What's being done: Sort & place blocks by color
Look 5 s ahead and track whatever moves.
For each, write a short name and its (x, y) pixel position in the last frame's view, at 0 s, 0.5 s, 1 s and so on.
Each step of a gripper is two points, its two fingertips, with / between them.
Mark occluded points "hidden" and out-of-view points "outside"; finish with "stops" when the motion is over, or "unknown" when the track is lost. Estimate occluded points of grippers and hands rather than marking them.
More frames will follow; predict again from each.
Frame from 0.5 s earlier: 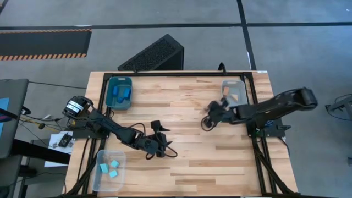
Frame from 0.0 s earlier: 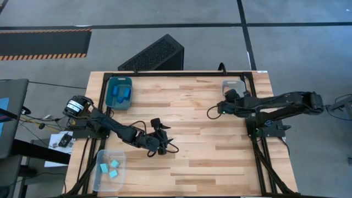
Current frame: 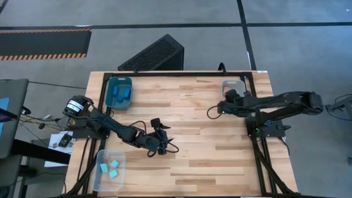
robot's left gripper: (171, 128)/(173, 138) (170, 126)/(173, 135) (169, 121)/(173, 131) (159, 114)/(163, 121) (154, 108)/(154, 110) (144, 106)/(145, 107) (138, 106)/(138, 106) (135, 106)/(135, 106) (137, 108)/(137, 109) (139, 111)/(139, 111) (140, 113)/(140, 113)
robot's right gripper: (229, 95)/(230, 94) (230, 99)/(234, 97) (223, 99)/(229, 96) (194, 125)/(195, 121) (204, 129)/(204, 128) (215, 117)/(215, 117) (225, 116)/(225, 116) (221, 119)/(221, 119) stops

